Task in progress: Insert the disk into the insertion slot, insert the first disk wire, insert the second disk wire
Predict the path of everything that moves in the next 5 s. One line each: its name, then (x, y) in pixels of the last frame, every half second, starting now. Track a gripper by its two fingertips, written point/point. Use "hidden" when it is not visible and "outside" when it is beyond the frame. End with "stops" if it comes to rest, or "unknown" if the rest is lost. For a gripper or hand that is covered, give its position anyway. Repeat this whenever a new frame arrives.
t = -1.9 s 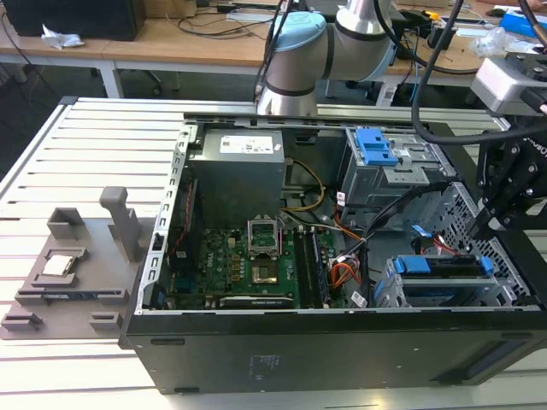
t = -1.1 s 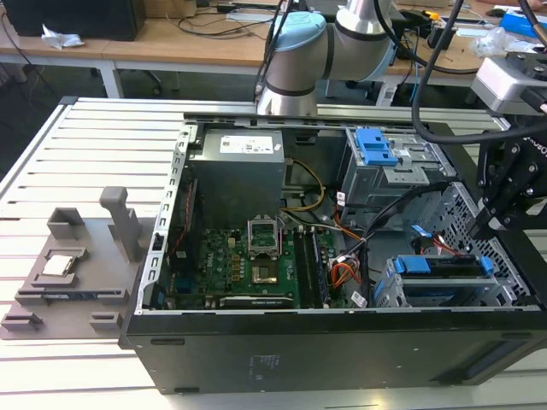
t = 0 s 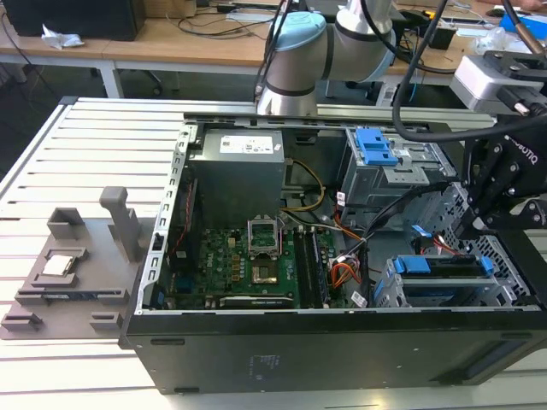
gripper: (467, 232)/(467, 233) (460, 232)/(461, 233) (452, 233)/(452, 233) (447, 233)/(448, 233) (443, 233)/(443, 234) (439, 234)/(440, 234) (433, 225)/(433, 226) (428, 221)/(428, 221) (428, 223)/(429, 223) (435, 233)/(435, 233) (433, 233)/(434, 233)

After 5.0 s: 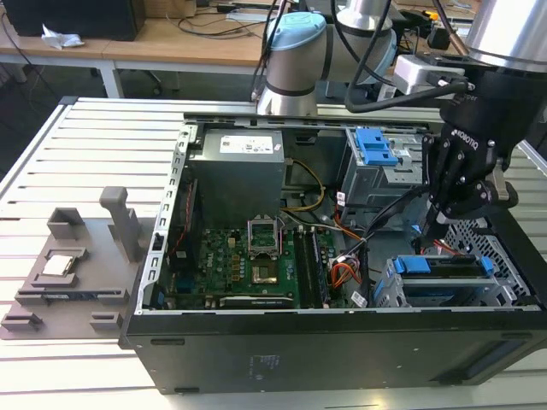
gripper: (433, 233)/(434, 233) (429, 232)/(430, 233) (427, 228)/(428, 228) (427, 228)/(428, 228) (425, 224)/(430, 232) (423, 223)/(431, 234) (423, 225)/(430, 236) (421, 227)/(429, 239) (421, 230)/(429, 241) (421, 234)/(429, 245) (421, 235)/(430, 245)

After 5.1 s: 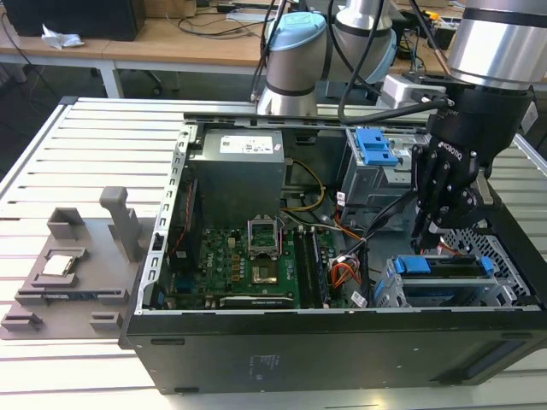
gripper: (422, 235)/(429, 245) (424, 239)/(426, 241) (427, 234)/(429, 237) (431, 229)/(433, 232) (434, 237)/(436, 240) (436, 243)/(438, 246) (438, 248)/(440, 251) (440, 252)/(442, 256) (442, 257)/(444, 260) (444, 261)/(446, 265) (448, 269)/(450, 273)

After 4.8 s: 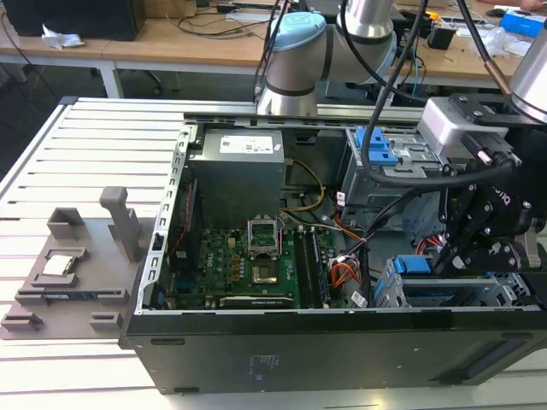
blue SATA disk cable: (444, 252) (444, 253) hidden hidden hidden (434, 252) (432, 251) hidden hidden hidden hidden
gripper: (447, 267)/(449, 271) (448, 269)/(450, 273) (447, 267)/(449, 271) (443, 257)/(445, 261) (440, 250)/(442, 254) (437, 245)/(444, 258) (435, 242)/(442, 254) (433, 249)/(441, 261) (434, 254)/(442, 266) stops

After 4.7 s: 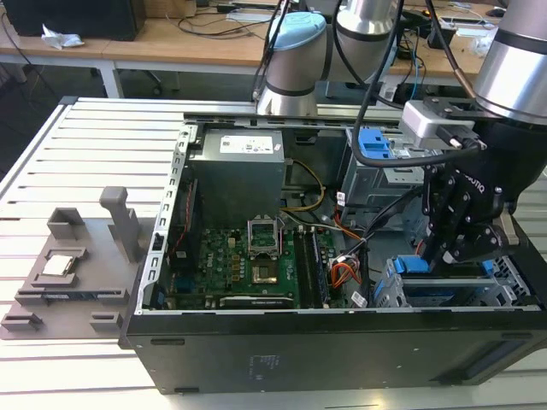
gripper: (433, 257)/(441, 269) (434, 258)/(441, 268) (436, 261)/(438, 265) (436, 261)/(439, 264) (436, 251)/(439, 255) (435, 248)/(438, 252) (439, 248)/(441, 253) (444, 249)/(446, 253) (447, 250)/(449, 255) stops

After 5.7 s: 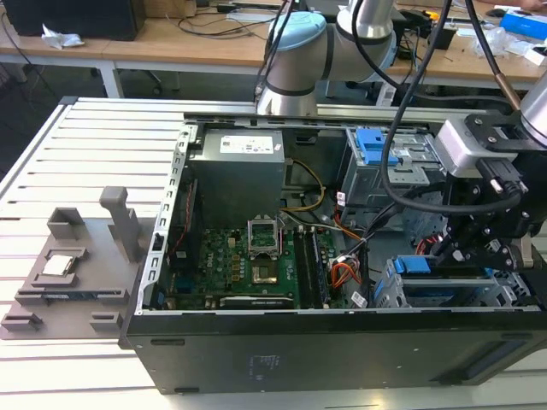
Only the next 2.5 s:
gripper: (445, 255)/(448, 260) (447, 248)/(452, 258) (455, 237)/(460, 246) (461, 234)/(461, 235) (468, 235)/(468, 235) (472, 229)/(473, 230)

